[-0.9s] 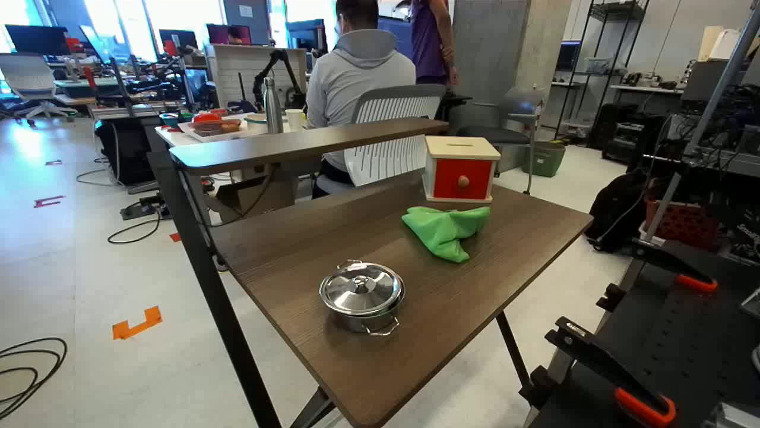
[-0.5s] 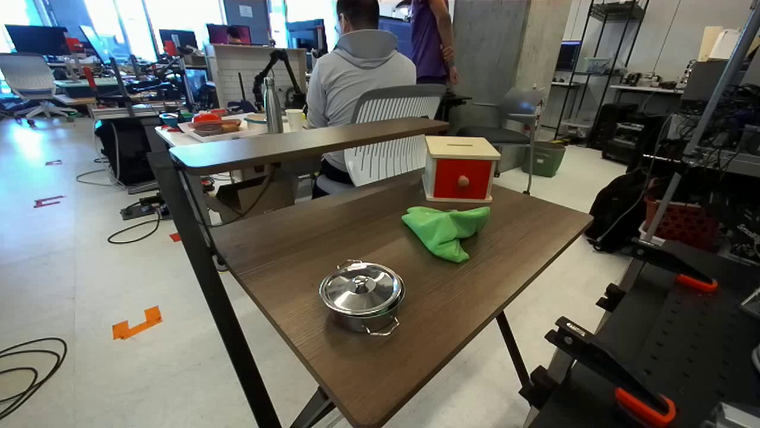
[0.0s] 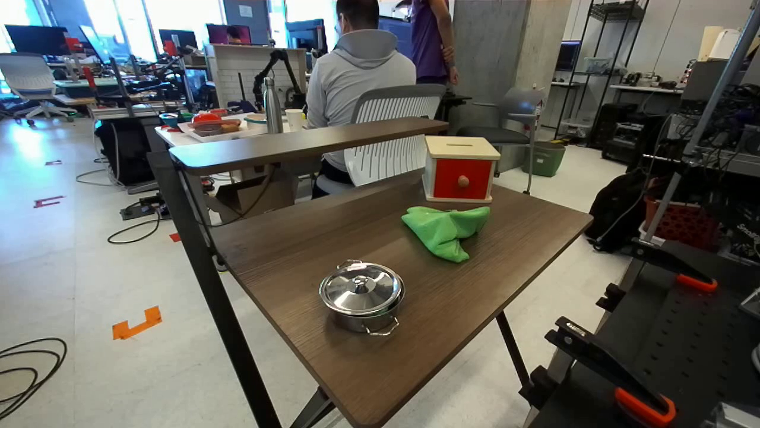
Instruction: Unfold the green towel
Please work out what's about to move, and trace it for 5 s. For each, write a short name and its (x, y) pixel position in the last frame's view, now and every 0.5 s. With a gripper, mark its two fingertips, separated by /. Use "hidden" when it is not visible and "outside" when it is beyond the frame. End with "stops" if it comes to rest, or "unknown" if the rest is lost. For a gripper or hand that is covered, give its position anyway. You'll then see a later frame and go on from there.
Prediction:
gripper: outside (580, 48)/(541, 24) (585, 126)/(542, 135) (557, 167)/(518, 180) (522, 190)/(487, 203) (506, 209)/(481, 222) (491, 215)/(484, 219) (483, 206)/(476, 211) (477, 208)/(474, 210) (476, 210)/(476, 210) (466, 177)/(465, 178)

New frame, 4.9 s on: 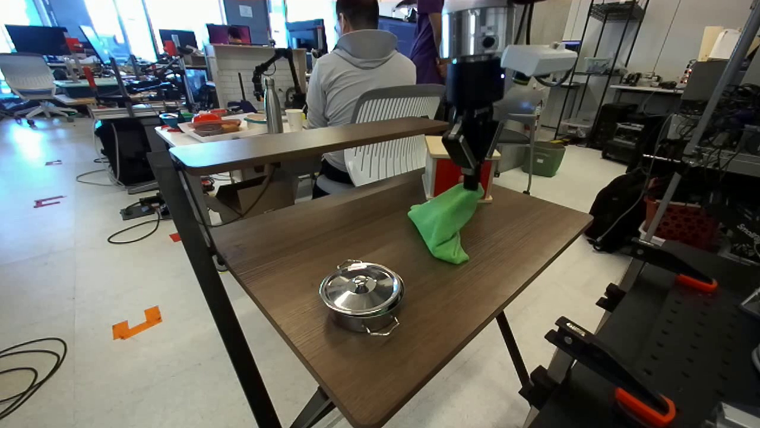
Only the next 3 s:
green towel: (445, 221) (434, 219) (423, 220) (412, 225) (403, 229) (397, 230) (394, 231)
gripper: (473, 189)/(472, 189) (438, 159)/(438, 159) (403, 168)/(402, 168) (373, 186)/(373, 186) (351, 205)/(351, 205) (343, 216)/(343, 217) (345, 215)/(337, 225)

